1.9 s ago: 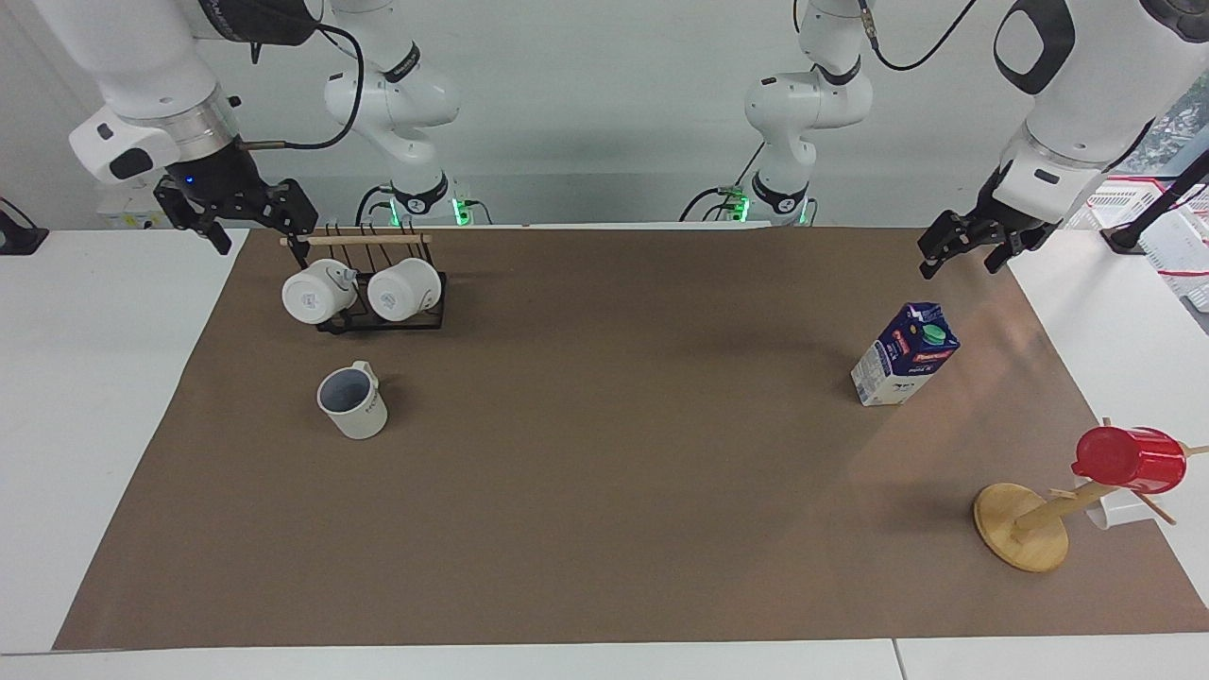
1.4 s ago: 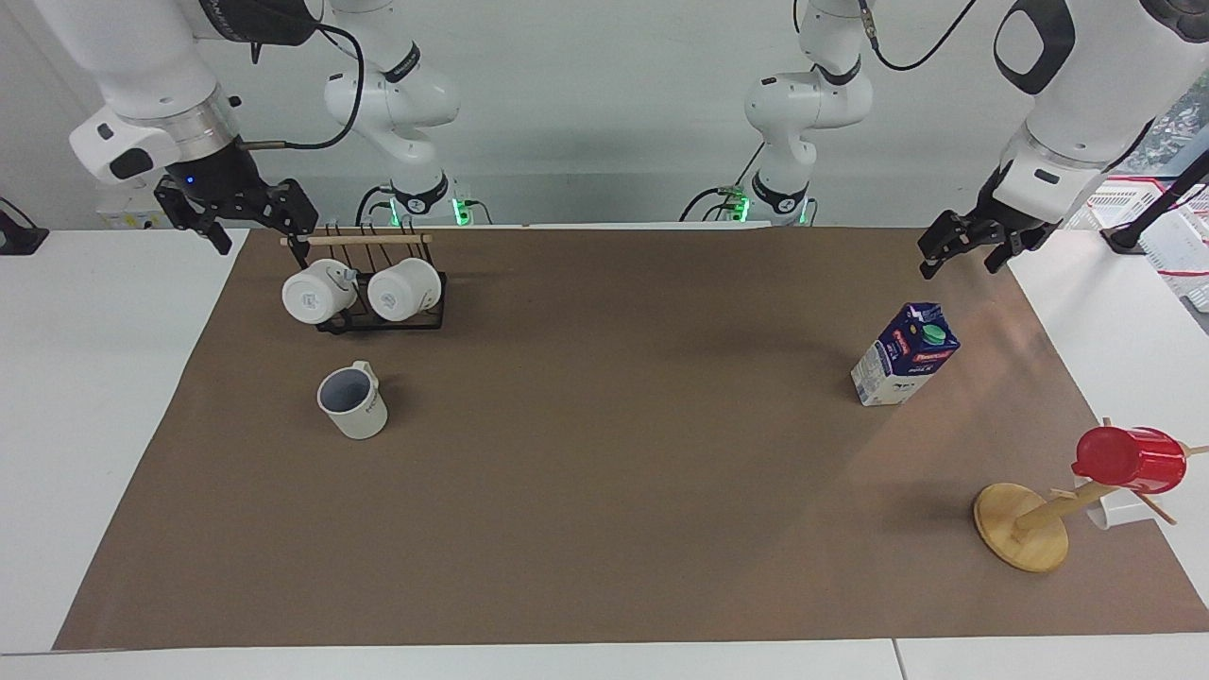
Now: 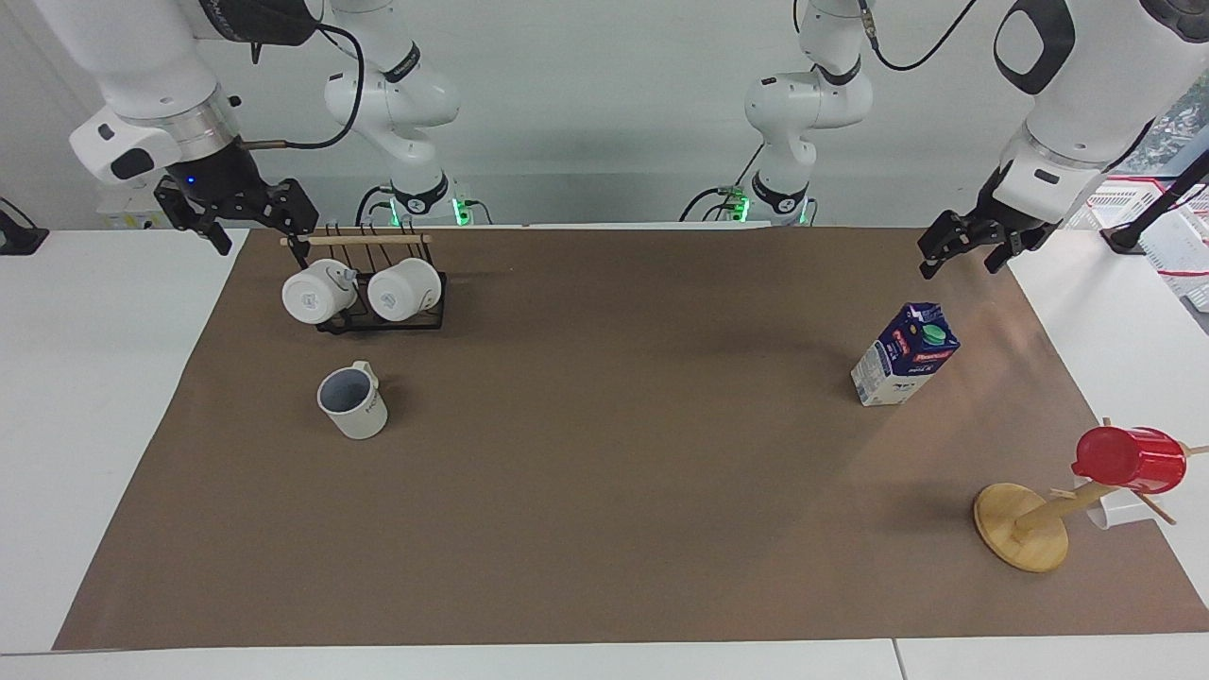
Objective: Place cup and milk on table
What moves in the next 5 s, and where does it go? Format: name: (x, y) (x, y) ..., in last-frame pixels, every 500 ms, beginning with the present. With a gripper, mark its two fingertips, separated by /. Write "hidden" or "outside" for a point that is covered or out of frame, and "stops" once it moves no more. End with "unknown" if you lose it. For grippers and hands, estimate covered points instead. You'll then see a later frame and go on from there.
white cup with dark interior: (351, 400) (351, 400) (351, 400) (351, 400) (351, 400) (351, 400) (356, 398) (418, 385) (508, 377) (555, 374) (572, 374)
blue and white milk carton: (905, 355) (905, 355) (905, 355) (905, 355) (905, 355) (905, 355) (905, 355) (906, 356) (913, 356) (923, 338) (929, 323)
robot's left gripper: (929, 274)/(990, 268) (929, 274)/(990, 268) (929, 274)/(990, 268) (925, 290)/(984, 284) (921, 315)/(977, 310) (907, 330)/(961, 325) (904, 339)/(957, 333) (913, 343)/(950, 338) (923, 342)/(947, 339) (944, 309)/(969, 306) (944, 297)/(969, 294)
robot's right gripper: (229, 249)/(302, 251) (234, 249)/(307, 250) (244, 306)/(316, 293) (278, 405)/(337, 378) (293, 418)/(348, 391) (312, 418)/(349, 401) (334, 411)/(336, 410) (360, 395)/(363, 394) (492, 385)/(494, 385) (537, 377)/(539, 377) (552, 382)/(554, 382)

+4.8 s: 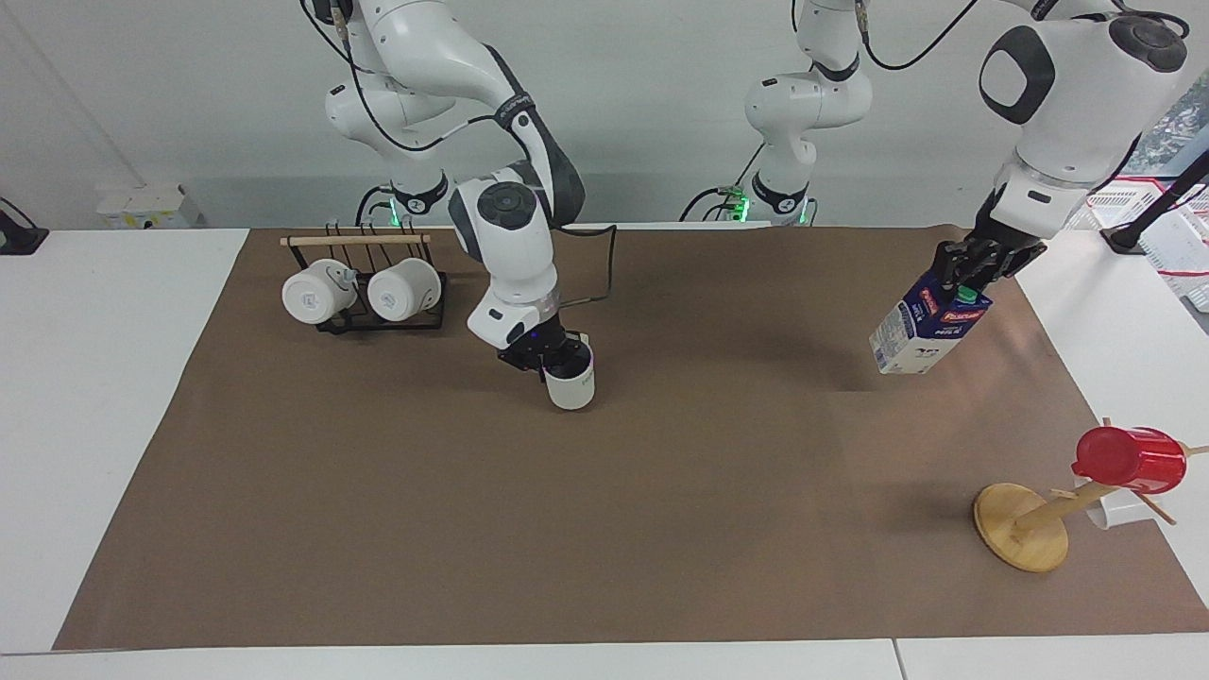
blue and white milk carton: (929, 323) (928, 323) (879, 332) (744, 353) (668, 370) (642, 374) stops
robot's left gripper: (946, 298)/(971, 295) (947, 296)/(971, 293) (890, 305)/(916, 303) (733, 331)/(759, 327) (660, 346)/(685, 340) (632, 350)/(657, 346) (622, 346)/(646, 342) (622, 347)/(655, 341) (631, 327)/(690, 317) (764, 316)/(823, 305) (889, 305)/(948, 298)
robot's right gripper: (545, 379)/(547, 379) (543, 388)/(558, 386) (446, 354)/(505, 355) (333, 305)/(395, 311) (231, 258)/(298, 261) (226, 243)/(299, 246) stops

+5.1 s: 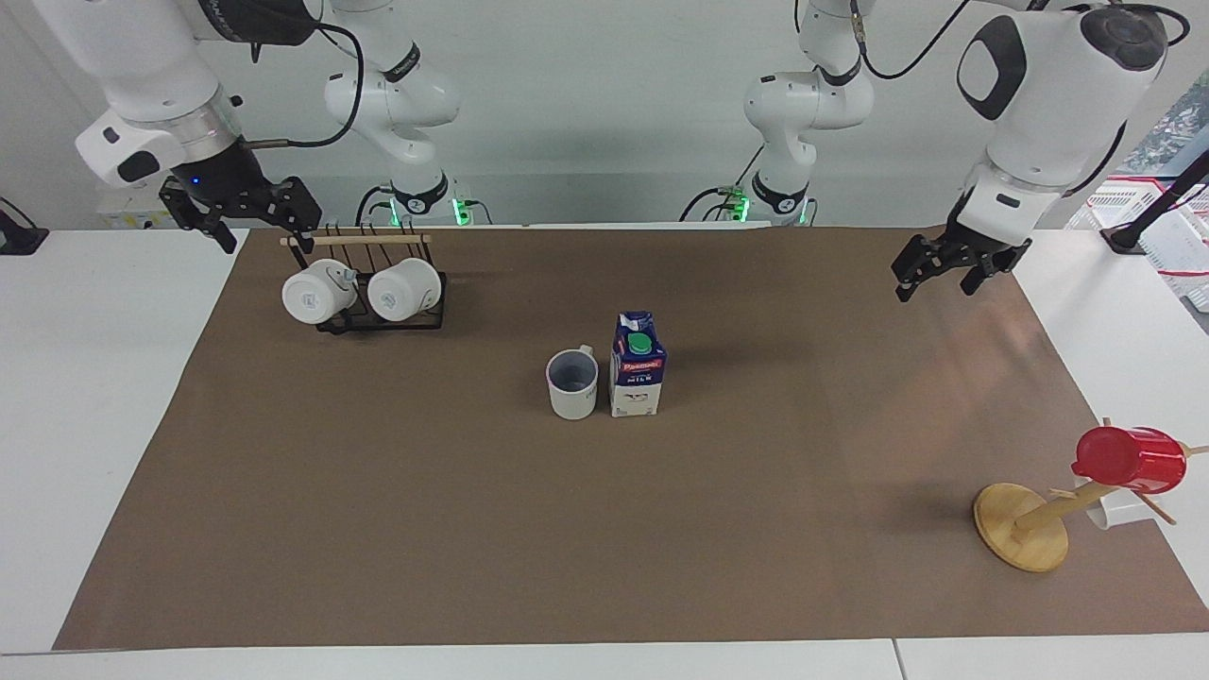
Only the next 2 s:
robot's left gripper: (902, 299)/(962, 292) (942, 270)/(1004, 264) (931, 266)/(992, 261) stops

